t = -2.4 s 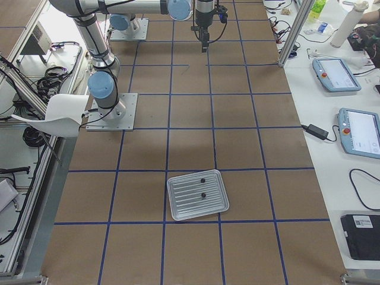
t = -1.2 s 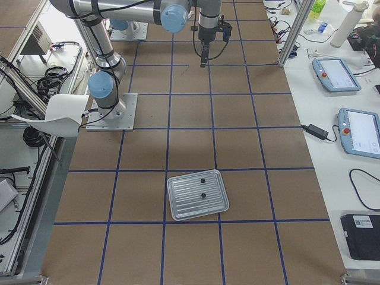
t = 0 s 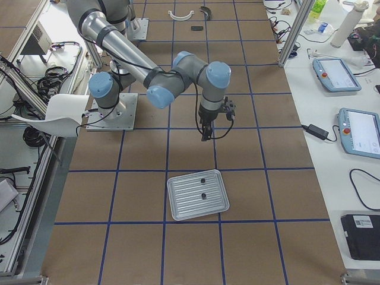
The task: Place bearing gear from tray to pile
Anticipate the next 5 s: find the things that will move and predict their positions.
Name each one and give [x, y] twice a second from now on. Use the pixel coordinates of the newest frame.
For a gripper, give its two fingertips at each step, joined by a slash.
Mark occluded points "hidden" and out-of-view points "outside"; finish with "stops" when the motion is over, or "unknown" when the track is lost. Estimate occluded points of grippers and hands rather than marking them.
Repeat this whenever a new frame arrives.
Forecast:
small black bearing gear: [202, 180] [202, 180] [202, 180] [202, 180] hidden hidden hidden hidden hidden hidden [213, 153]
robot's right gripper: [202, 124]/[204, 140] [202, 151]/[206, 167] [206, 165]/[212, 182] [204, 172]/[209, 187] [202, 174]/[205, 186] [198, 177]/[201, 187] [200, 175]/[203, 186] [201, 177]/[204, 186] [201, 178]/[203, 185] [201, 179]/[203, 183] [207, 158]/[208, 162]

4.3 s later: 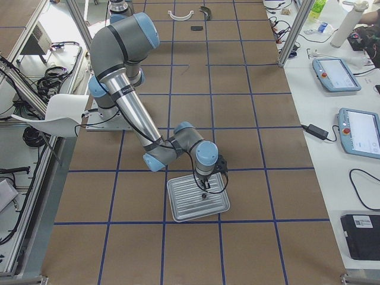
small black bearing gear: hidden hidden [214, 138] [214, 101] [207, 82] [199, 63] [195, 60] [194, 61] hidden hidden hidden
robot's left gripper: outside outside outside outside outside outside outside outside/[205, 6] [202, 28]/[204, 36] [195, 46]/[196, 55] [193, 53]/[194, 62]
robot's right gripper: [201, 179]/[203, 184] [203, 171]/[204, 176] [213, 132]/[214, 136] [214, 93]/[214, 97] [204, 65]/[203, 68] [200, 57]/[199, 60] [194, 54]/[193, 58] [201, 52]/[201, 62] [205, 66]/[205, 78] [209, 102]/[210, 116] [201, 147]/[206, 164]

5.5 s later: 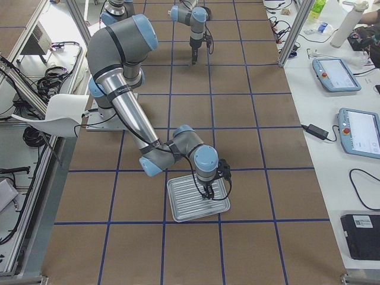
small black bearing gear: [194, 62] [197, 53] [201, 44] [203, 35] [198, 30] [193, 25] [191, 22] stops
robot's left gripper: [193, 57]/[193, 64] [193, 60]/[194, 63] [200, 51]/[200, 53] [202, 30]/[203, 33] [198, 17]/[198, 19] [191, 19]/[191, 22] [191, 20]/[191, 24] [197, 10]/[197, 16] outside/[202, 2] outside outside
robot's right gripper: [204, 177]/[209, 194] [203, 186]/[207, 200] [203, 188]/[206, 200] [202, 188]/[205, 200] [201, 191]/[204, 201] [201, 193]/[203, 199] stops

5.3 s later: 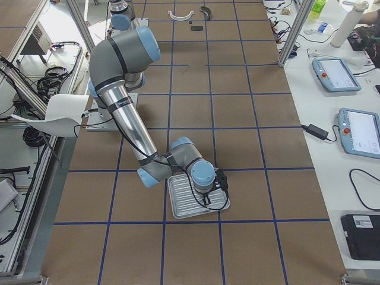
small black bearing gear: hidden [213, 185] [215, 136] [214, 90] [204, 71] [197, 57] stops
robot's left gripper: outside outside outside outside outside outside outside [199, 0]/[199, 7] [198, 25]/[199, 33] [194, 45]/[196, 53] [191, 52]/[193, 60]
robot's right gripper: [203, 192]/[205, 197] [207, 180]/[209, 185] [219, 131]/[220, 135] [216, 83]/[216, 87] [204, 62]/[203, 65] [197, 54]/[196, 57] [194, 51]/[192, 56] [204, 49]/[202, 60] [201, 48]/[201, 60] [194, 35]/[193, 47] [192, 35]/[194, 47]

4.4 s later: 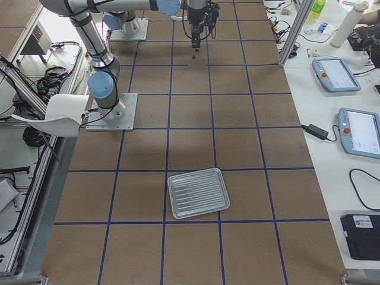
robot's left gripper: [195, 43]/[196, 51] [192, 51]/[193, 59] [191, 54]/[193, 61] [193, 58]/[194, 61] [197, 54]/[197, 57] [203, 36]/[204, 39] [203, 23]/[203, 26] [199, 20]/[199, 22] [196, 22]/[196, 25] [197, 19]/[197, 24] [204, 3]/[203, 10]

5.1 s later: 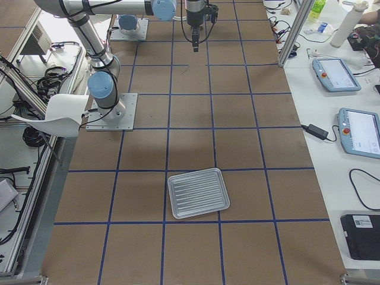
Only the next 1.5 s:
robot's left gripper: outside/[205, 5] outside outside outside

